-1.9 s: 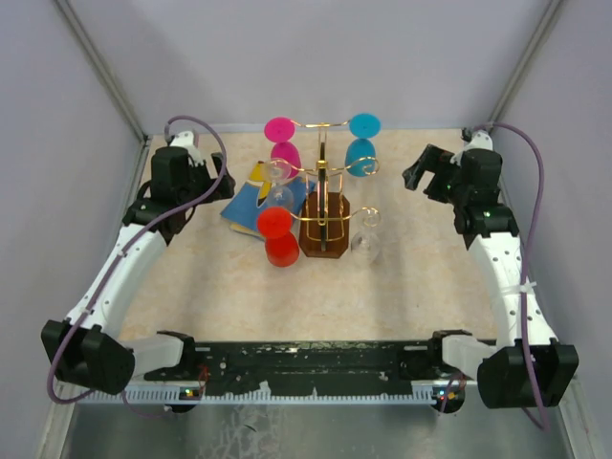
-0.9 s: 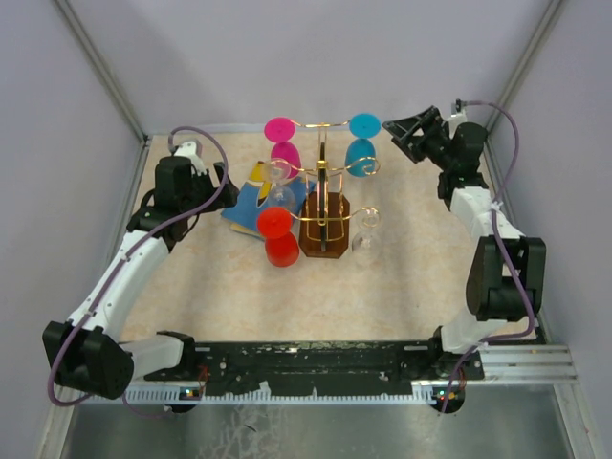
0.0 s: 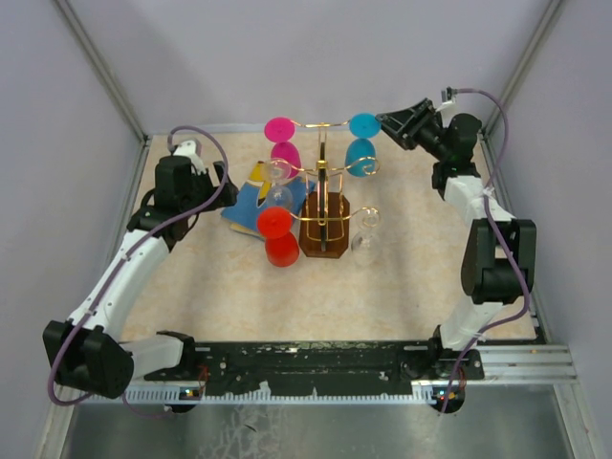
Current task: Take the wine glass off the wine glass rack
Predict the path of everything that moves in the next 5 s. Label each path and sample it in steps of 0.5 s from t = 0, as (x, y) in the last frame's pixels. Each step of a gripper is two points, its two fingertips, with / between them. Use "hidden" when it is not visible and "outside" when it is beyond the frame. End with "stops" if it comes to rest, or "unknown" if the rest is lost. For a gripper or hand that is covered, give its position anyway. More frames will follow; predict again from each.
blue wine glass: (362, 146) (362, 146) (362, 146) (359, 142) (356, 133) (356, 129) (360, 126) (365, 122) (362, 122) (350, 126) (348, 134)
blue and yellow cloth: (266, 202) (266, 202) (266, 202) (265, 202) (256, 202) (224, 205) (162, 217) stops
robot's left gripper: (206, 195)/(236, 189) (214, 193)/(243, 186) (234, 205)/(258, 198) (249, 207)/(273, 201) (242, 206)/(267, 200) (206, 207)/(230, 196) (139, 225)/(159, 207) (143, 220)/(163, 200) (160, 214)/(180, 195) (166, 214)/(185, 195) (170, 214)/(190, 195)
robot's right gripper: (376, 117)/(380, 125) (374, 119)/(378, 126) (373, 118)/(376, 124) (369, 119)/(371, 124) (368, 123)/(368, 124) (371, 120)/(372, 120) (376, 117)/(376, 117) (387, 114)/(387, 114) (383, 109)/(383, 110) (363, 110)/(363, 110) (360, 127)/(360, 127)

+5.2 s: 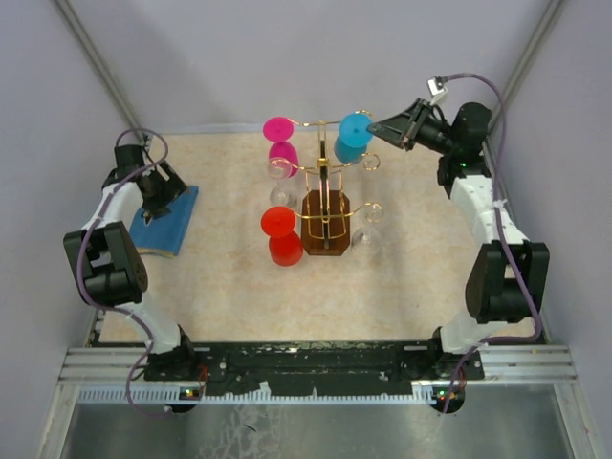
blue wine glass: (353, 138) (395, 144) (437, 150) (470, 154) (496, 157) (500, 147) (489, 162) (473, 157) (463, 155) (446, 156) (453, 157)
robot's left gripper: (171, 210)/(190, 192) (190, 203)/(210, 187) (190, 204)/(211, 189) (194, 208)/(214, 193) (198, 208)/(218, 193) (203, 211)/(222, 196) (207, 210)/(226, 195) stops
robot's right gripper: (369, 127)/(369, 127) (399, 135)/(399, 135) (431, 135)/(432, 135) (445, 129)/(446, 129) (461, 157)/(461, 157) (462, 149)/(462, 148) (452, 171)/(452, 170) (440, 170)/(440, 169) (429, 173)/(433, 170) (421, 177)/(425, 173) (409, 182)/(414, 178)

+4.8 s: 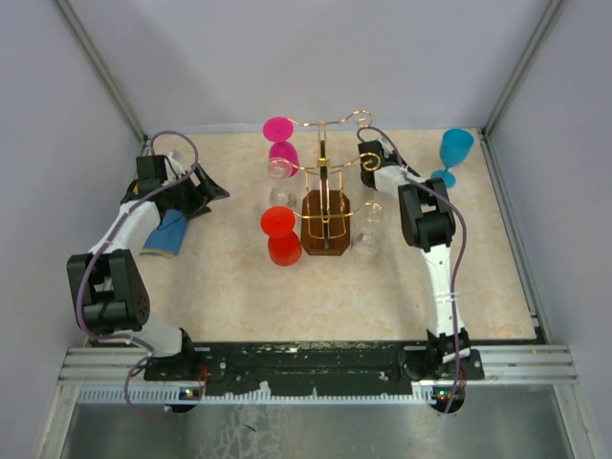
robot's right gripper: (413, 179)/(417, 176) (397, 181)/(410, 175) (389, 189)/(409, 184) (389, 174)/(412, 170) (398, 169)/(423, 169) (405, 175)/(426, 179) (386, 191)/(404, 195) (380, 201)/(396, 204) (377, 210)/(384, 211) stops

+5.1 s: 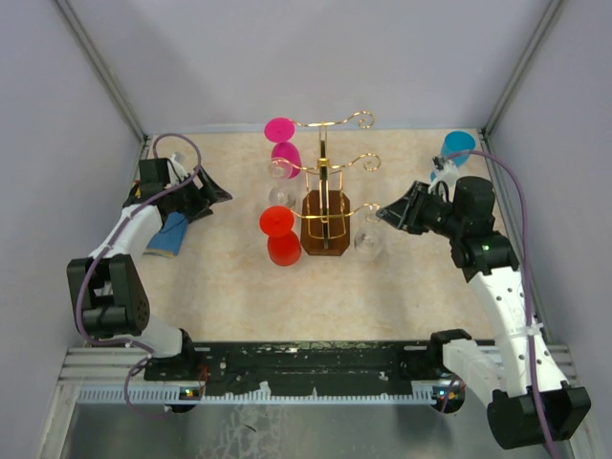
clear wine glass: (369, 233) (372, 232) (372, 220) (368, 215) (376, 209) (380, 205) (375, 206) (370, 207) (370, 219) (378, 238) (377, 245)
robot's right gripper: (378, 211)/(383, 212) (381, 212)/(384, 213) (382, 211)/(382, 212) (376, 209)/(377, 209) (385, 204)/(386, 204) (390, 194)/(391, 194) (386, 190)/(387, 190) (382, 193)/(382, 193) (380, 210)/(380, 210) (387, 222)/(388, 222) (386, 238)/(387, 238)

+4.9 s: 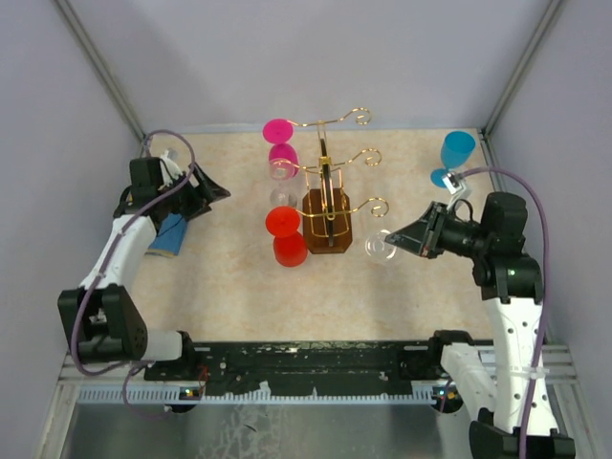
clear wine glass: (382, 248) (357, 232) (333, 216) (306, 198) (271, 186) (242, 181) (231, 193) (228, 196) (225, 197) (227, 199) (230, 201)
robot's left gripper: (211, 207)/(229, 193) (215, 203)/(227, 188) (230, 202)/(230, 180) (236, 199)/(230, 174) (238, 196)/(230, 169) (242, 198)/(234, 168) (244, 196)/(234, 164) stops
robot's right gripper: (387, 236)/(388, 236) (382, 229)/(383, 228) (357, 209)/(357, 208) (310, 184)/(310, 184) (275, 174)/(275, 173) (245, 174)/(245, 173) (233, 189)/(233, 188) (228, 194)/(228, 193) (224, 203)/(224, 202) (230, 227)/(230, 226) (234, 227)/(234, 225)

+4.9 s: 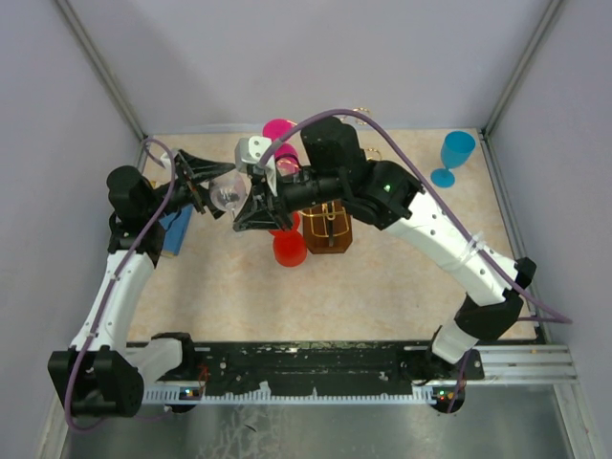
clear wine glass: (229, 201) (230, 203) (228, 199) (221, 182) (214, 165) (207, 153) hidden hidden hidden hidden hidden
robot's left gripper: (245, 192)/(235, 166) (245, 192)/(236, 167) (235, 183)/(226, 160) (173, 139)/(172, 118) (169, 137)/(186, 122) (185, 131)/(207, 124) (184, 124)/(207, 118) (186, 129)/(208, 123) (183, 130)/(211, 122) (172, 116)/(202, 105) (170, 113)/(197, 99)
robot's right gripper: (233, 226)/(233, 225) (239, 237)/(239, 210) (273, 229)/(285, 180) (295, 230)/(311, 183) (294, 228)/(310, 183) (301, 213)/(321, 172) (306, 188)/(329, 160) (309, 181)/(332, 154) (310, 177)/(333, 151) (294, 135)/(315, 121) (283, 126)/(296, 126)

